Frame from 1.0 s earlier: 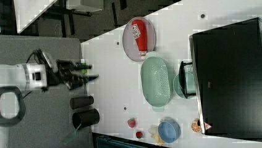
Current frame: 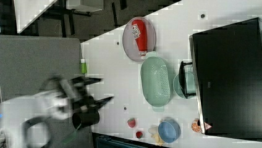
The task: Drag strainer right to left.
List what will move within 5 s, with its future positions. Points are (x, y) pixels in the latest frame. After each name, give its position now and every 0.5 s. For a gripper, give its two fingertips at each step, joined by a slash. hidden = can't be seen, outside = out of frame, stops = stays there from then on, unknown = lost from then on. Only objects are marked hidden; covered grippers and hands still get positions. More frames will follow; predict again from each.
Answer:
green oval strainer: (156, 82) (156, 82) (156, 82) (153, 83) (147, 84) (139, 87) (129, 89) (120, 91) (116, 90) (114, 89) (111, 89)
black two-finger gripper: (103, 79)/(114, 97) (128, 78)/(136, 95) (154, 77)/(157, 93) (153, 79)/(156, 95) (146, 81)/(149, 96) (138, 82)/(141, 97) (129, 83)/(132, 98) (120, 83)/(123, 98) (116, 82)/(117, 97) (112, 84)/(114, 98) (109, 85)/(111, 99)

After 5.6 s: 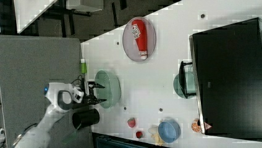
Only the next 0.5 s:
black two-finger gripper: (105, 87)/(107, 100) (73, 64)/(81, 80)

